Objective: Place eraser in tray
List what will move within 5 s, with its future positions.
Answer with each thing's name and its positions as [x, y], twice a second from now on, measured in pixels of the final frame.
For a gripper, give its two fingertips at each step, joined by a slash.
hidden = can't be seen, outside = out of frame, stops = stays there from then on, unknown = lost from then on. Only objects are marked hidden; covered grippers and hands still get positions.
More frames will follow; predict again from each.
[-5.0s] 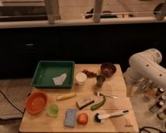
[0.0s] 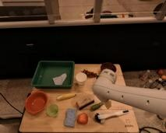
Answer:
robot's right gripper: [108, 108]/[94, 93] [106, 108]/[92, 94] [105, 108]/[90, 95] [104, 108]/[88, 97] [103, 108]/[87, 99] [103, 108]/[86, 100] [102, 108]/[85, 100] [99, 109]/[84, 99] [95, 111]/[81, 98] [89, 112]/[78, 97] [88, 111]/[79, 95]

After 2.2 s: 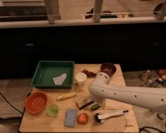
robot's right gripper: [103, 108]/[87, 99] [103, 108]/[86, 100] [101, 108]/[85, 100] [98, 110]/[83, 99] [92, 111]/[79, 98] [89, 112]/[78, 96] [88, 112]/[79, 95] [88, 112]/[81, 96] [88, 109]/[83, 98] [85, 103]/[84, 101] [84, 101]/[84, 100]

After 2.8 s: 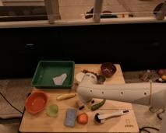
robot's right gripper: [88, 111]/[79, 95] [88, 112]/[80, 96] [89, 111]/[83, 96] [86, 105]/[84, 100] [84, 102]/[84, 101] [84, 100]/[84, 99] [86, 102]/[83, 95] [88, 105]/[80, 90] [88, 105]/[80, 90] [90, 107]/[82, 91] [90, 108]/[82, 92]

